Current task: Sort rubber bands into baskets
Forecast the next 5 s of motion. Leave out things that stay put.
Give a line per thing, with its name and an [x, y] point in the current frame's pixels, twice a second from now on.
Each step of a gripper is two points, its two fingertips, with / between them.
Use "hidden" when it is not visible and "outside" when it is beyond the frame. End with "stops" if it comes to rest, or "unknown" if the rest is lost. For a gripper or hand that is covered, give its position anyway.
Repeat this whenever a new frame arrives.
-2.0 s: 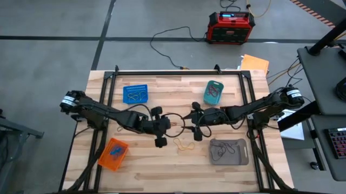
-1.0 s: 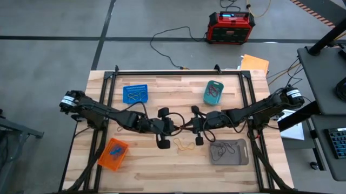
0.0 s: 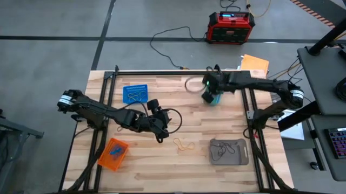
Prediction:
robot's left gripper: [169, 111]/[171, 118] [165, 112]/[168, 119] [165, 116]/[167, 122] [163, 118]/[165, 125] [164, 118]/[166, 125] [164, 118]/[167, 124] [161, 123]/[163, 129] [138, 125]/[142, 130] [138, 127]/[142, 132] [137, 128]/[142, 133] [130, 127]/[134, 132]
robot's right gripper: [211, 89]/[211, 89] [215, 89]/[215, 89] [213, 88]/[213, 88] [211, 89]/[214, 87] [210, 89]/[214, 85] [206, 87]/[210, 83] [196, 102]/[198, 96] [191, 108]/[192, 102] [189, 110]/[190, 103] [188, 115]/[188, 109] [188, 115]/[188, 109]

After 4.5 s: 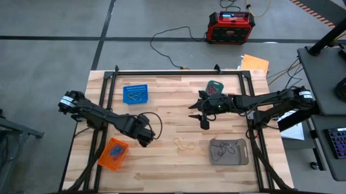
black rubber band: hidden hidden [122, 127] hidden hidden hidden [154, 122] [167, 127] [181, 130] [186, 129] [187, 128]
robot's left gripper: [137, 128]/[142, 133] [130, 127]/[134, 132] [124, 125]/[128, 127] [124, 125]/[127, 128] [130, 126]/[130, 126] [145, 123]/[145, 123] [151, 125]/[151, 125] [164, 129]/[164, 129] [179, 132]/[179, 132] [188, 130]/[188, 130] [188, 128]/[188, 128]
robot's right gripper: [188, 115]/[188, 109] [188, 115]/[188, 109] [188, 115]/[188, 109] [188, 115]/[188, 109] [188, 115]/[188, 109] [189, 116]/[189, 109] [189, 116]/[189, 110] [191, 128]/[190, 121] [185, 131]/[183, 123] [184, 132]/[182, 125] [183, 131]/[183, 128]

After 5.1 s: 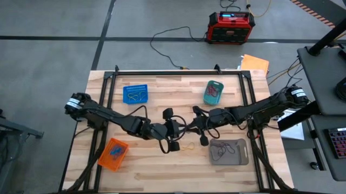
black rubber band: [187, 128] [196, 131] hidden hidden hidden hidden hidden hidden hidden hidden hidden
yellow rubber band: [184, 145] [184, 145] [184, 145] [184, 145] [184, 145] [184, 145] [184, 145] [184, 145] [183, 146] [181, 144] [171, 137]
robot's left gripper: [188, 126]/[188, 128] [184, 122]/[185, 131] [180, 122]/[182, 131] [180, 123]/[181, 131] [179, 133]/[179, 141] [178, 136]/[177, 144] [183, 141]/[182, 149] [182, 143]/[180, 150] [181, 146]/[180, 148] [180, 145]/[180, 145] [176, 138]/[176, 138]
robot's right gripper: [184, 130]/[183, 129] [193, 133]/[193, 133] [219, 147]/[219, 147] [230, 151]/[230, 150] [215, 149]/[215, 142] [204, 152]/[202, 144] [204, 152]/[202, 143] [205, 153]/[202, 142] [205, 152]/[202, 140] [204, 151]/[202, 140] [200, 150]/[198, 139]

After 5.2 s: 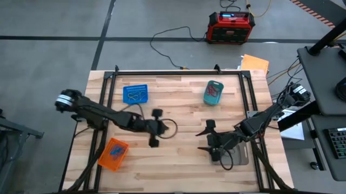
yellow rubber band: [165, 132] hidden hidden hidden hidden [136, 96] stops
robot's left gripper: [170, 129]/[170, 129] [145, 91]/[145, 91] [136, 89]/[136, 89] [136, 88]/[137, 90] [160, 111]/[161, 116] [161, 119]/[162, 124] [157, 110]/[157, 116] [139, 106]/[139, 112] [131, 108]/[130, 114] [134, 113]/[134, 118] [136, 114]/[135, 119]
robot's right gripper: [198, 148]/[196, 137] [195, 145]/[193, 134] [193, 140]/[192, 130] [193, 140]/[192, 129] [193, 140]/[192, 129] [191, 132]/[192, 122] [187, 122]/[188, 112] [193, 116]/[194, 105] [205, 111]/[206, 100] [215, 107]/[216, 97] [220, 106]/[222, 96]

